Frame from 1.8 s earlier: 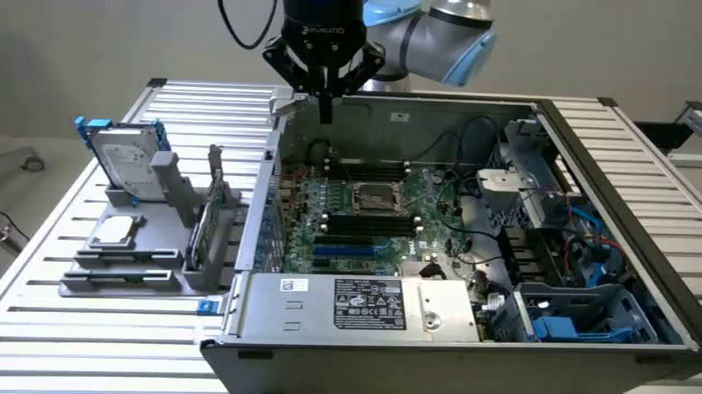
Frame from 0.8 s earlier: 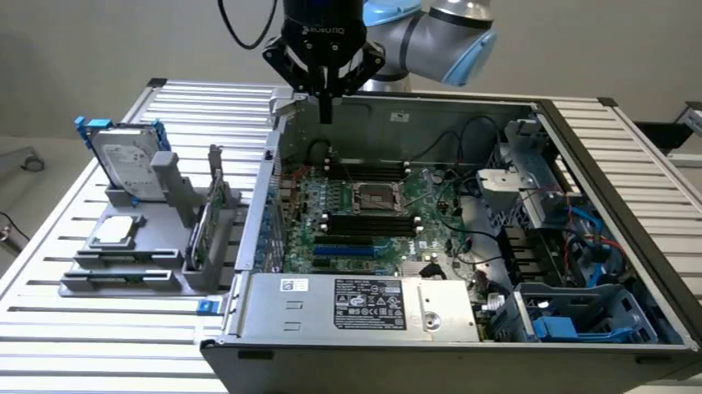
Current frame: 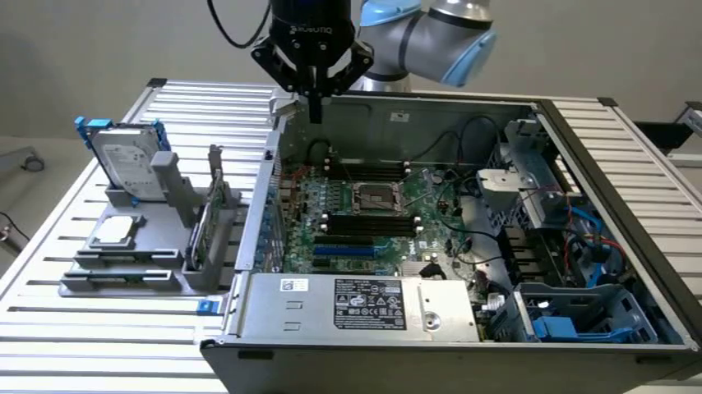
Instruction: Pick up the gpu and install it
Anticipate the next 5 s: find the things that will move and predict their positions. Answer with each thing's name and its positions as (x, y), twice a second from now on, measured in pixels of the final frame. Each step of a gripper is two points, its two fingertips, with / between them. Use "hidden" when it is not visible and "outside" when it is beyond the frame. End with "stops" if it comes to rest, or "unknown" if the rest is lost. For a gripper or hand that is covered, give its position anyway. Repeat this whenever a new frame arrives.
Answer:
gripper: (315, 118)/(315, 118) (297, 118)/(297, 118) (278, 119)/(277, 119) (259, 121)/(259, 121) (241, 124)/(241, 123) (223, 126)/(223, 126) (205, 128)/(205, 128) (187, 130)/(186, 130) (179, 133)/(179, 133) stops

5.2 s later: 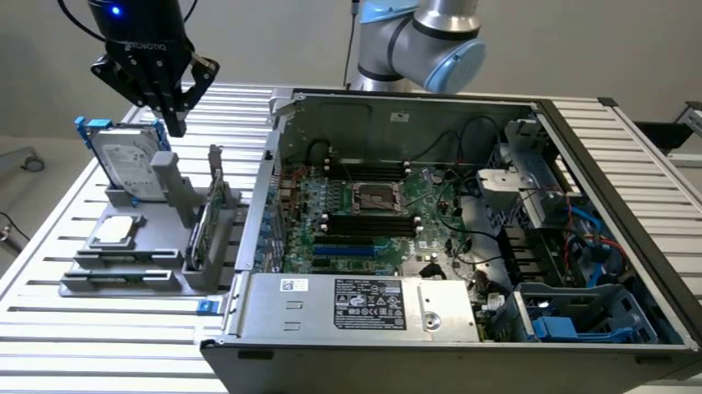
gripper: (179, 134)/(179, 134) (179, 134)/(178, 134) (186, 134)/(172, 134) (192, 136)/(166, 135) (194, 142)/(168, 141) (196, 147)/(170, 147) (198, 153)/(172, 152) (200, 159)/(175, 158) (202, 166)/(177, 165) (204, 173)/(180, 172) (206, 180)/(182, 179)

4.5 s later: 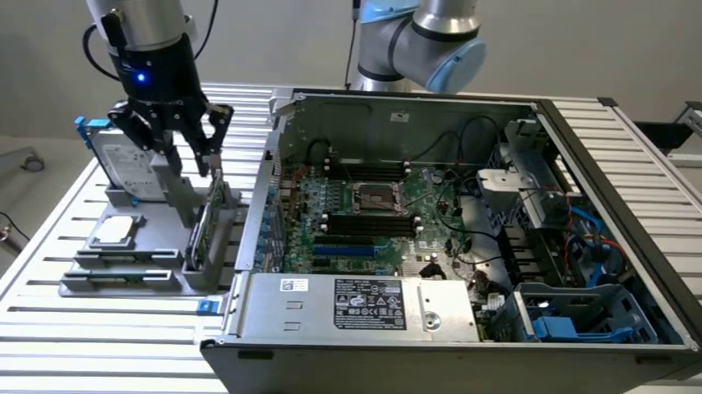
gripper: (204, 173)/(180, 172) (206, 180)/(182, 179) (208, 186)/(183, 186) (210, 193)/(185, 192) (211, 199)/(187, 198) (212, 205)/(189, 205) (214, 211)/(190, 211) (215, 215)/(192, 215) stops

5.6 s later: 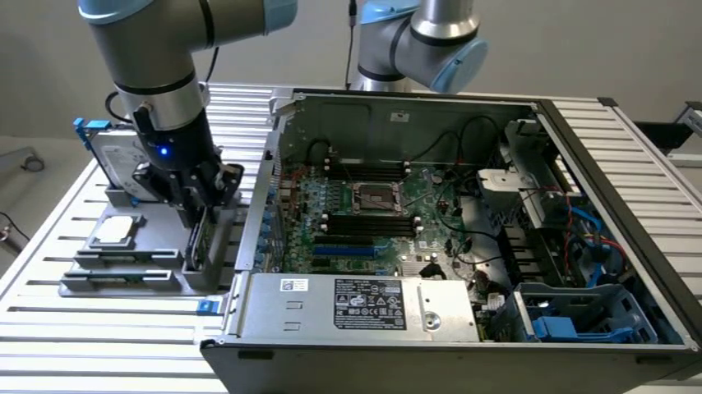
gripper: (216, 219)/(195, 219) (212, 219)/(199, 219) (211, 219)/(199, 219) (210, 219)/(198, 219) (209, 219)/(197, 219) (208, 219)/(197, 219) (209, 219)/(197, 219) (208, 218)/(196, 218) (208, 215)/(196, 215) (206, 211)/(194, 211) (204, 206)/(192, 205)

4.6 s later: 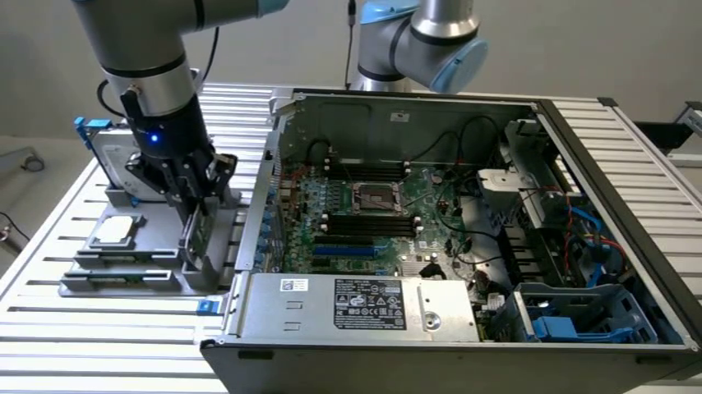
graphics card: (201, 216) (198, 211) (196, 206) (192, 199) (189, 191) (186, 181) (191, 170) (200, 157) (212, 144) (229, 138) (247, 135)
gripper: (206, 210)/(194, 210) (204, 204)/(192, 204) (202, 198)/(189, 197) (198, 189)/(186, 189) (194, 177)/(181, 176) (193, 164)/(179, 163) (198, 150)/(183, 149) (208, 135)/(193, 134) (220, 120)/(205, 120) (239, 114)/(223, 114) (259, 113)/(243, 112)

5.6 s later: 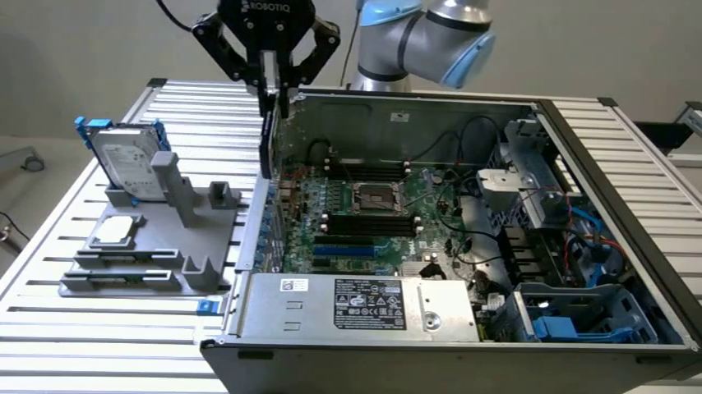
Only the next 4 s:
graphics card: (270, 134) (292, 134) (316, 135) (338, 139) (359, 143) (379, 149) (393, 155) (395, 159) (396, 163)
gripper: (284, 113)/(269, 112) (304, 113)/(289, 113) (325, 114)/(310, 113) (345, 116)/(330, 115) (365, 123)/(350, 122) (384, 130)/(370, 129) (397, 136)/(383, 136) (400, 143)/(386, 142) (400, 146)/(386, 145)

